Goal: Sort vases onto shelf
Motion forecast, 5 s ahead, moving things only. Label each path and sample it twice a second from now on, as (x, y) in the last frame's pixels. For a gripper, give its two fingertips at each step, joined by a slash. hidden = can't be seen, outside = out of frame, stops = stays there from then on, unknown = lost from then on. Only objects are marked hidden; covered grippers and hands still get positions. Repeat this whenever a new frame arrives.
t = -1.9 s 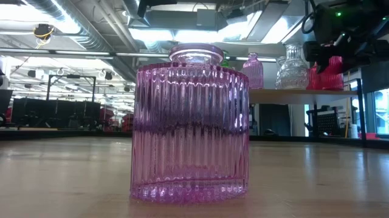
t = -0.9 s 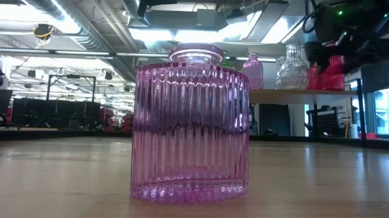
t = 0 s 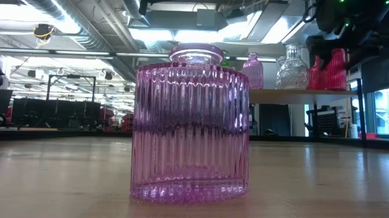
robot's left gripper: outside outside outside (176, 9)/(178, 3) (174, 26)/(177, 22) (192, 51)/(194, 48) (178, 52)/(181, 50) (176, 54)/(180, 52) (176, 53)/(180, 51) (176, 53)/(180, 51) (178, 50)/(181, 47)
robot's right gripper: (321, 68)/(346, 67) (323, 68)/(348, 68) (326, 71)/(353, 73) (338, 65)/(361, 71) (337, 60)/(337, 60) (339, 69)/(339, 69) (337, 70)/(337, 70) (334, 67)/(334, 67) (333, 66)/(333, 66) (334, 67)/(334, 67) (320, 36)/(320, 36)

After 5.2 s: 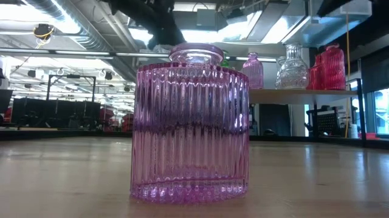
purple ribbed oval vase: (190, 126) (190, 126) (190, 126) (190, 126) (190, 126) (198, 125) (221, 122) (245, 120) hidden hidden hidden
robot's left gripper: (184, 46)/(186, 42) (170, 2)/outside outside outside (209, 50)/outside (183, 91)/(193, 32) (176, 109)/(181, 61) (217, 107)/(229, 93) (243, 101)/(254, 93) (280, 33)/(291, 20) outside
robot's right gripper: (319, 16)/(319, 16) outside outside outside outside outside outside outside outside outside outside

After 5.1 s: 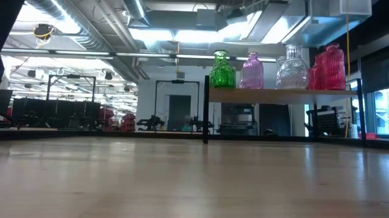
purple ribbed oval vase: hidden hidden hidden hidden hidden (286, 1) (277, 21) (262, 56) (262, 61) (262, 67) (260, 71)
robot's left gripper: outside outside outside outside outside outside outside outside (157, 15)/(159, 12) (155, 39)/(158, 37) (164, 38)/(167, 37)
robot's right gripper: outside outside outside outside outside outside (264, 12)/(273, 18) (255, 52)/(266, 56) (256, 61)/(267, 62) (258, 65)/(268, 66) (254, 71)/(265, 72)

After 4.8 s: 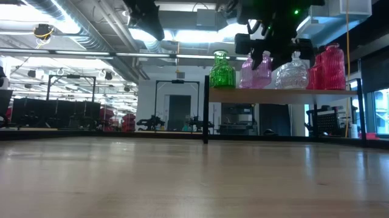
purple ribbed oval vase: (262, 70) (258, 74) (257, 76) (257, 76) (257, 77) (257, 77) (258, 76) (259, 76) stops
robot's left gripper: (161, 41)/(164, 39) (164, 38)/(167, 36) (166, 37)/(169, 35) (166, 37)/(169, 35) (166, 37)/(169, 35) (168, 36)/(171, 33) (168, 36)/(171, 33) (168, 36)/(171, 33) (168, 35)/(171, 32) (170, 32)/(173, 29) (170, 32)/(173, 29)
robot's right gripper: (257, 68)/(267, 69) (252, 75)/(262, 76) (251, 76)/(261, 77) (252, 77)/(262, 78) (252, 78)/(263, 79) (251, 79)/(264, 80) (251, 79)/(264, 80) (251, 79)/(266, 79) (250, 82)/(270, 83) (252, 85)/(272, 85) (255, 80)/(277, 83)

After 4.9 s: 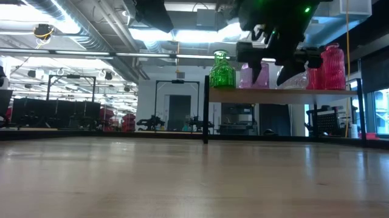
robot's left gripper: (170, 32)/(173, 29) (171, 31)/(173, 27) outside outside outside outside outside outside outside (98, 10)/outside (104, 52)/(106, 42)
robot's right gripper: (255, 81)/(276, 83) (272, 37)/(296, 44) outside outside outside outside (323, 14)/(323, 14) (314, 33)/(314, 33) (323, 54)/(323, 54) (326, 71)/(326, 71) (326, 72)/(326, 72)

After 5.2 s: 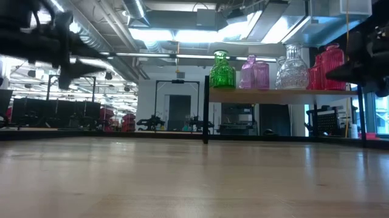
robot's left gripper: (107, 66)/(109, 56) (110, 83)/(110, 73) (110, 85)/(110, 78) stops
robot's right gripper: (326, 74)/(326, 74) (327, 89)/(327, 89) (343, 117)/(343, 117) (347, 122)/(347, 122) (346, 117)/(346, 117) outside (360, 114)/(360, 114) stops

